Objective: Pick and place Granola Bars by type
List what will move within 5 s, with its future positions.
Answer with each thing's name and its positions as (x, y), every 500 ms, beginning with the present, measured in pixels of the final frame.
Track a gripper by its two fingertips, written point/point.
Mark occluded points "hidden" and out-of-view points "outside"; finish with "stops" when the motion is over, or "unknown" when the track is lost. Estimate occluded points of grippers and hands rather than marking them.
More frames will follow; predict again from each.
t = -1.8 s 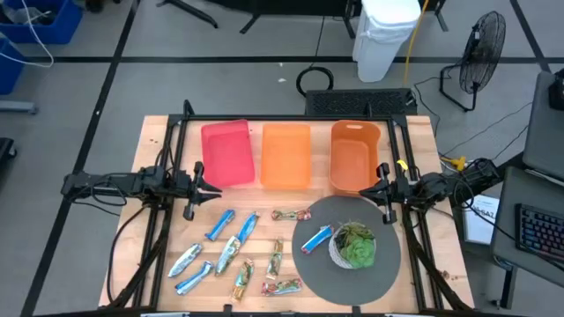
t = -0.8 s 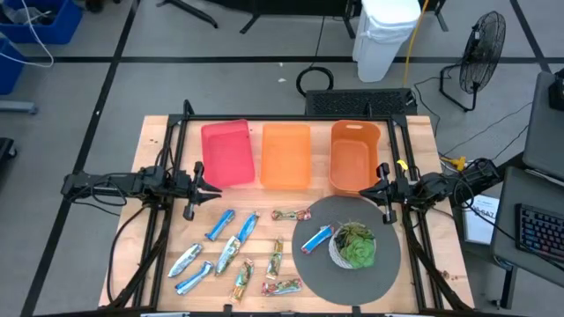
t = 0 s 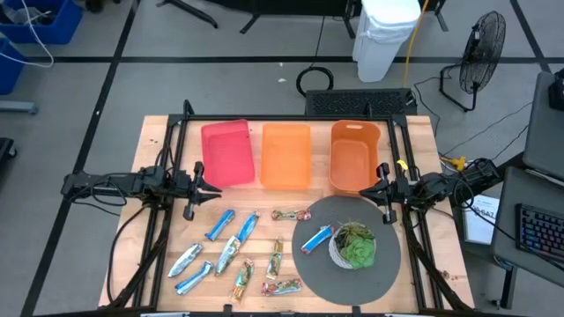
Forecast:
robot's right gripper: (360, 193)/(360, 193) (360, 193)/(360, 193) (360, 193)/(360, 193) (360, 193)/(360, 193) (360, 193)/(360, 193) (360, 193)/(360, 193) (360, 193)/(360, 193) (368, 186)/(368, 186) (368, 171)/(368, 171) (326, 179)/(326, 179) (295, 203)/(295, 203)

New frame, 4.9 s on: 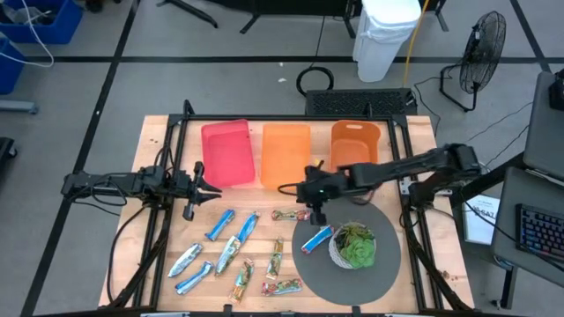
green and red granola bar: (291, 215) (291, 215) (291, 215) (291, 215) (288, 210) (306, 163) (349, 133) (352, 137) (362, 129) (370, 123) (365, 127)
robot's right gripper: (296, 200)/(296, 200) (299, 210)/(298, 206) (302, 217)/(300, 207) (301, 215)/(300, 210) (300, 207)/(300, 207) (323, 165)/(323, 165) (361, 141)/(361, 141) (358, 146)/(358, 146) (374, 137)/(374, 137) (384, 137)/(384, 137) (382, 138)/(382, 138)

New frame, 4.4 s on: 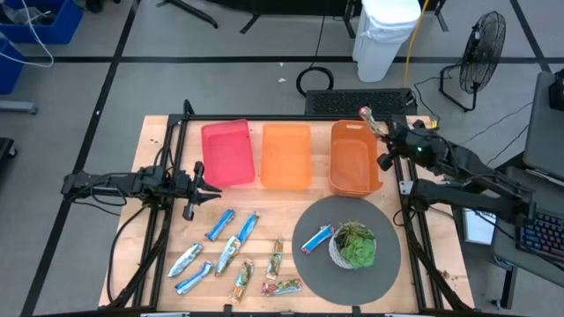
green and red granola bar: (371, 122) (366, 126) (360, 129) (353, 141) (346, 152) (347, 156) (349, 160) stops
robot's right gripper: (384, 134)/(384, 134) (387, 137)/(387, 136) (365, 141)/(365, 140) (365, 147)/(365, 146) (356, 157)/(356, 157) (351, 158)/(352, 157) (336, 156)/(338, 152) (313, 186)/(313, 182) (300, 230)/(299, 226) (309, 245)/(308, 244) (304, 242)/(304, 242)

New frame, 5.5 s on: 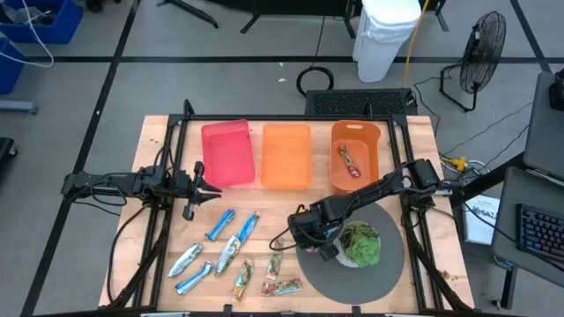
robot's right gripper: (309, 244)/(309, 244) (302, 223)/(302, 223) (315, 238)/(315, 238) (317, 244)/(317, 244) (316, 238)/(316, 238) (312, 230)/(312, 230) (312, 237)/(312, 237) (296, 244)/(296, 244) (303, 241)/(303, 241) (309, 213)/(309, 213) (313, 215)/(312, 212)

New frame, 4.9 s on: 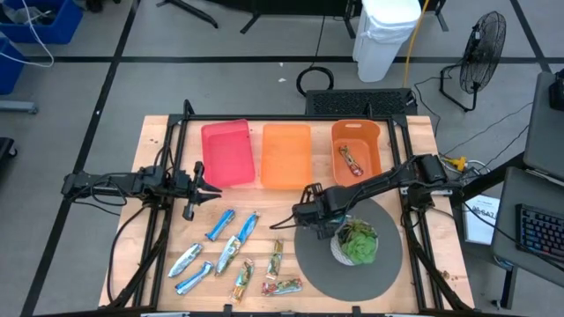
blue granola bar: hidden (333, 219) (335, 218) (336, 219) (336, 219) (332, 215) (330, 210) (326, 198) (333, 193) (345, 185) (357, 175)
robot's right gripper: (313, 213)/(313, 211) (315, 220)/(313, 212) (317, 218)/(315, 210) (318, 220)/(316, 213) (317, 216)/(317, 215) (312, 212)/(312, 212) (310, 199)/(310, 199) (314, 193)/(314, 193) (331, 184)/(331, 184) (348, 170)/(348, 170) (363, 163)/(363, 163)

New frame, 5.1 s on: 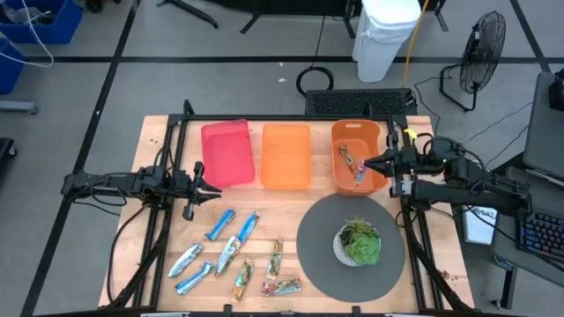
blue granola bar: (360, 173) (367, 153) (361, 145) (360, 143) (371, 135) (367, 130) (364, 131) (362, 133) stops
robot's right gripper: (366, 161)/(366, 161) (375, 142)/(375, 142) (371, 132)/(371, 132) (370, 132)/(370, 132) (383, 125)/(383, 125) (373, 119)/(373, 119) (364, 121)/(364, 121) stops

